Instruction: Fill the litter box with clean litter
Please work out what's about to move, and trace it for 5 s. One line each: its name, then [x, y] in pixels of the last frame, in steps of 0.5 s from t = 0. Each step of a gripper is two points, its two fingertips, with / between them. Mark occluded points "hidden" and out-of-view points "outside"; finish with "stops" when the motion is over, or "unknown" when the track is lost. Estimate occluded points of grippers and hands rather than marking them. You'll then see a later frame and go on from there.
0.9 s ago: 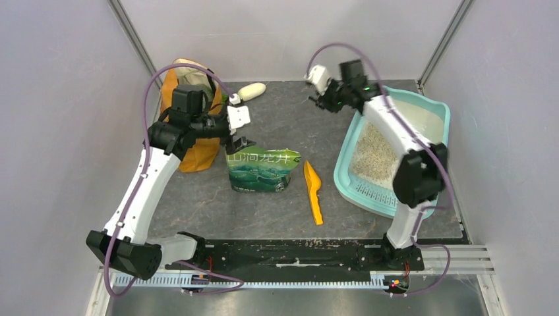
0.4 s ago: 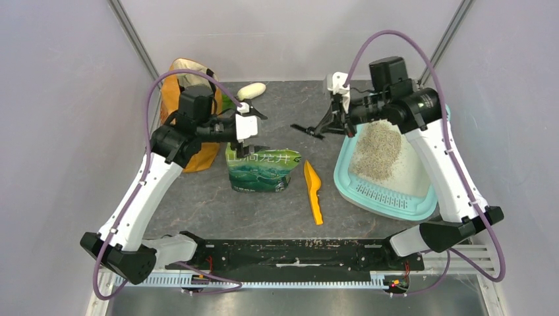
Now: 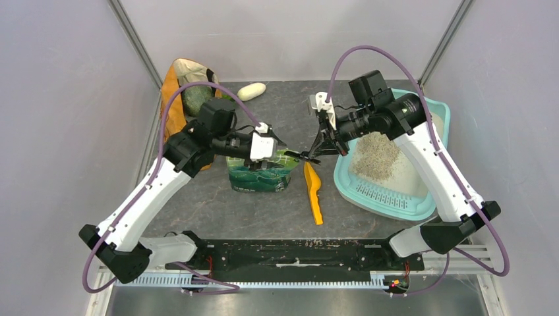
black bag clip: [302, 157] [300, 161] [301, 165] [300, 162] [300, 158] [304, 158] [297, 148] [286, 148] [273, 148] [275, 152] [278, 156]
robot's left gripper: [286, 146]/[284, 165] [289, 157]/[288, 168] [291, 164]/[291, 164] [293, 162]/[293, 162] [295, 160]/[295, 160] [288, 146]/[290, 162] [248, 137]/[250, 151] [250, 151]/[249, 157] stops
robot's right gripper: [308, 154]/[308, 154] [306, 158]/[306, 158] [306, 162]/[305, 146] [308, 169]/[308, 147] [305, 160]/[307, 144] [306, 152]/[306, 152] [299, 142]/[299, 142] [289, 143]/[289, 143] [276, 142]/[276, 142] [272, 144]/[272, 144] [278, 152]/[278, 152]

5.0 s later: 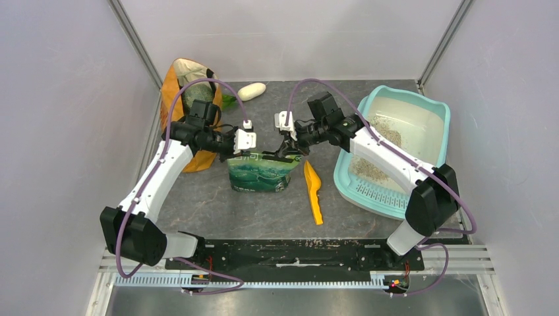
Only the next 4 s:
green litter bag: [261, 171] [261, 171] [261, 171] [262, 169] [266, 156] [264, 144] [253, 147] [244, 151] [244, 151]
black bag clip: [279, 156] [280, 156] [281, 157] [282, 154] [284, 133] [281, 117] [269, 120] [259, 122] [259, 122]
robot's left gripper: [250, 154]/[250, 154] [251, 153]/[251, 153] [251, 154]/[251, 154] [251, 154]/[251, 154] [255, 134]/[255, 134] [257, 123]/[257, 123] [243, 131]/[243, 131] [230, 124]/[237, 137] [225, 87]/[241, 106]
robot's right gripper: [279, 152]/[279, 152] [280, 151]/[280, 151] [279, 151]/[279, 151] [280, 163]/[279, 141] [297, 126]/[307, 105] [304, 127]/[315, 108] [307, 129]/[318, 109] [308, 130]/[319, 110] [319, 124]/[335, 106]

